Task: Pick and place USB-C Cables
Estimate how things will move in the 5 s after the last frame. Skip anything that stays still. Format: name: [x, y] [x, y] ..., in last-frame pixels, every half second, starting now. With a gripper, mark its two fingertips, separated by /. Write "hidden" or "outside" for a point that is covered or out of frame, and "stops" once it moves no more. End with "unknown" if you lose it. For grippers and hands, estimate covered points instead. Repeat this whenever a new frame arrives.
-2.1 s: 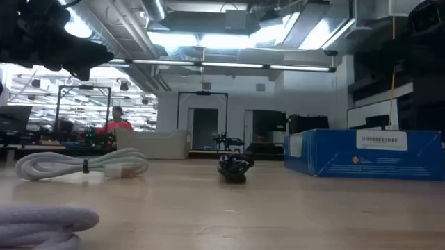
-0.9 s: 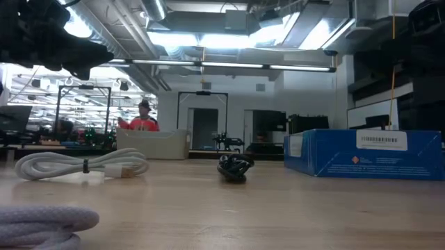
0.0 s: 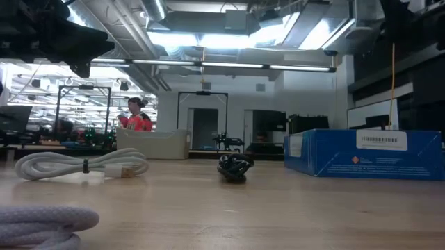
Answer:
robot's left gripper: [112, 46]/[107, 39] [116, 53]/[112, 45] [115, 64]/[112, 58] stops
robot's right gripper: outside/[375, 3] outside outside outside outside outside outside outside outside outside outside

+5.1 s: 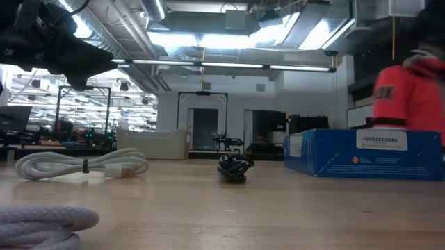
dark grey coiled USB cable: hidden hidden [192, 37] [179, 51] [173, 68] [165, 95] hidden hidden hidden hidden hidden
robot's right gripper: [410, 115]/[406, 114] [267, 26]/[269, 26] [181, 32]/[182, 32] [164, 24]/[165, 24] [164, 70]/[165, 70] [157, 95]/[160, 95] [155, 96]/[163, 97] [182, 66]/[190, 77] [218, 78]/[235, 81] [138, 83]/[153, 90] [101, 98]/[119, 109]

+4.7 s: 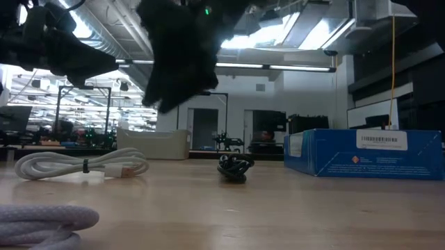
white coiled USB cable: [82, 164] [82, 164] [82, 164] [82, 164] [84, 164] [106, 142] [142, 105] [171, 78] [171, 87] [171, 96] [168, 103]
robot's right gripper: [142, 116]/[156, 121] [60, 30]/[78, 52] [35, 27]/[56, 46] [87, 128]/[98, 130] [105, 164]/[114, 161] [115, 182]/[124, 177] [109, 124]/[110, 123] [182, 88]/[182, 87] [160, 86]/[160, 86] [165, 104]/[166, 105] [169, 105]/[169, 105]

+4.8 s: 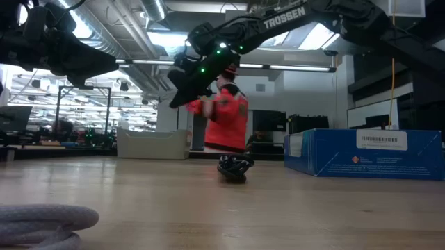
lavender braided USB cable: [40, 228] [40, 228] [40, 228] [40, 228] [40, 228] [40, 228] [40, 228] [40, 228] [40, 228] [36, 226] [31, 224]
robot's left gripper: [117, 67]/[115, 62] [117, 67]/[115, 62] [117, 67]/[115, 62] [117, 67]/[115, 62] [117, 67]/[115, 62] [117, 66]/[114, 61] [112, 63]/[106, 57] stops
robot's right gripper: [170, 103]/[170, 103] [164, 114]/[164, 114] [160, 111]/[165, 112] [145, 68]/[147, 81] [140, 103]/[148, 110] outside/[39, 71] outside outside/[17, 171] outside/[47, 182] outside/[43, 191] outside

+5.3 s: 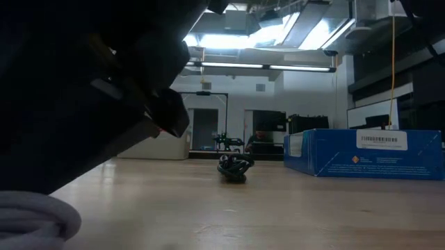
lavender braided USB cable: [28, 222] [31, 225] [38, 208] [69, 165] [163, 121] [160, 117] [138, 108] [178, 64] [170, 81] [169, 95] hidden
robot's right gripper: outside outside outside [90, 185]/[91, 185] [156, 137]/[157, 137] [151, 133]/[152, 133] [128, 128]/[128, 128] [177, 71]/[177, 71] [167, 84]/[167, 84] [162, 96]/[164, 96] [153, 81]/[156, 85]

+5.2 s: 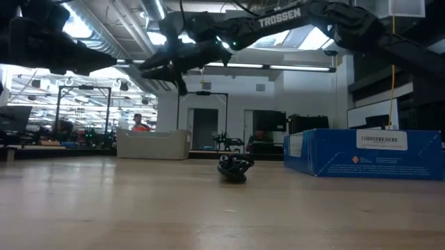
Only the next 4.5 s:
robot's left gripper: [115, 62]/[110, 61] [111, 60]/[105, 55] [110, 56]/[103, 49] [109, 55]/[102, 46] [95, 47]/[85, 35] [91, 71]/[84, 58] [106, 61]/[100, 50] [118, 32]/[114, 23] [44, 65]/[40, 56] outside
robot's right gripper: [139, 67]/[142, 73] [186, 105]/[192, 107] [176, 66]/[182, 70] [174, 30]/[183, 35] [203, 87]/[214, 88] [180, 117]/[192, 118] [171, 123]/[182, 122] [172, 125]/[182, 125] stops

